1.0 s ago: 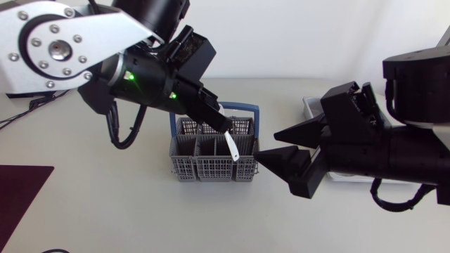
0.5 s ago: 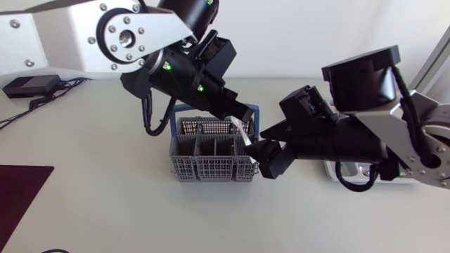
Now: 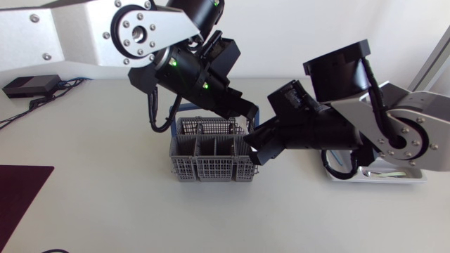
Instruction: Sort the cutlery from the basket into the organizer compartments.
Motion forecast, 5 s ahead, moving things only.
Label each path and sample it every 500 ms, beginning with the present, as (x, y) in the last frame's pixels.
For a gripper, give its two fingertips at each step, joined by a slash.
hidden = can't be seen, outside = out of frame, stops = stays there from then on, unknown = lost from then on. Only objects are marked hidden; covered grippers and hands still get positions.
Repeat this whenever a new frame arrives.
white plastic spoon: (249, 140) (251, 142) (252, 143) (252, 143) (252, 143) (283, 164) (335, 177) (374, 167) (385, 168) stops
robot's left gripper: (239, 120)/(239, 120) (241, 122)/(241, 122) (241, 122)/(241, 122) (239, 122)/(242, 123) (228, 110)/(241, 116) (197, 76)/(217, 83) (142, 82)/(162, 89) (137, 99)/(156, 106) (136, 102)/(155, 109) (135, 107)/(154, 114) (125, 124)/(143, 133)
robot's right gripper: (243, 140)/(255, 132) (243, 137)/(251, 131) (242, 139)/(246, 136) (244, 138)/(245, 137) (245, 144)/(246, 142) (268, 166)/(269, 165) (328, 178)/(328, 176) (365, 169)/(365, 167) (378, 172)/(377, 170) (383, 175)/(382, 161) (366, 167)/(366, 142)

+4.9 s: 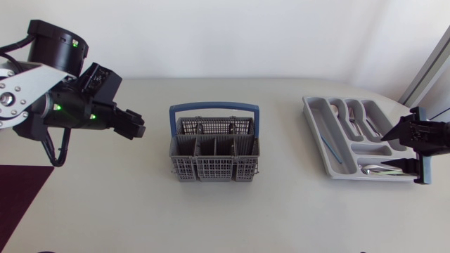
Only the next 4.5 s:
robot's left gripper: (127, 120)/(145, 128) (133, 137)/(147, 148) (157, 153)/(162, 157) (165, 158)/(168, 161) (164, 157)/(167, 160) (128, 134)/(133, 137) (97, 124)/(125, 140) (74, 129)/(110, 146) (63, 139)/(103, 151) (60, 154)/(100, 159)
robot's right gripper: (381, 166)/(380, 142) (298, 160)/(302, 139) (261, 163)/(262, 160) (256, 158)/(256, 158) (260, 157)/(260, 157) (289, 157)/(297, 143) (319, 152)/(345, 125) (352, 143)/(392, 122) (353, 151)/(397, 137) (354, 155)/(396, 151)

